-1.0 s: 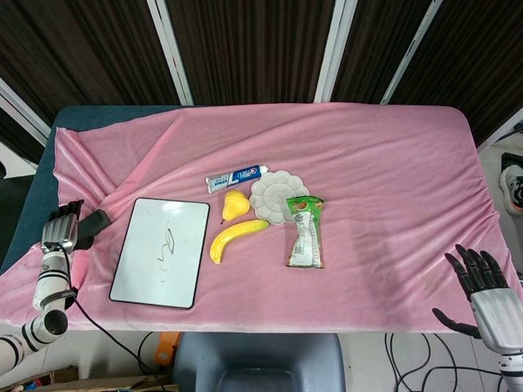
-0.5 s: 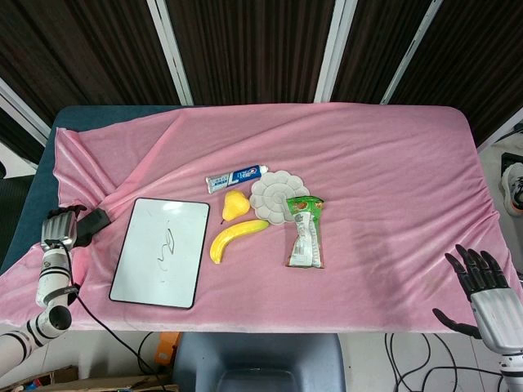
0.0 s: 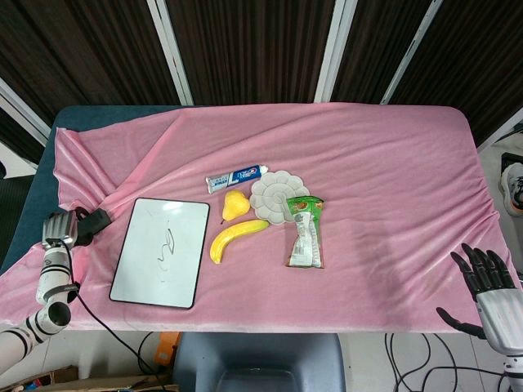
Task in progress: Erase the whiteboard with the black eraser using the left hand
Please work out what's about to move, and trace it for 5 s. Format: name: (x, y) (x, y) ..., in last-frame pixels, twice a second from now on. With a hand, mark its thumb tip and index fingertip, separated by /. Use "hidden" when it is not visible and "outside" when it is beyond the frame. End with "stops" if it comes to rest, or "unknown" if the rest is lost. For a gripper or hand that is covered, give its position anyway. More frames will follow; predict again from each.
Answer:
black eraser: (87, 225) (95, 220) (132, 239) (152, 259) (155, 254) (156, 242) (151, 228) (130, 216) (101, 219) (107, 227) (107, 227)
left robot hand: (91, 234)/(87, 216) (97, 230)/(93, 212) (131, 252)/(131, 228) (149, 271)/(153, 248) (154, 265)/(157, 242) (155, 252)/(157, 230) (151, 237)/(151, 216) (131, 227)/(129, 205) (104, 229)/(99, 204) (107, 243)/(101, 201) (97, 278)/(92, 233)

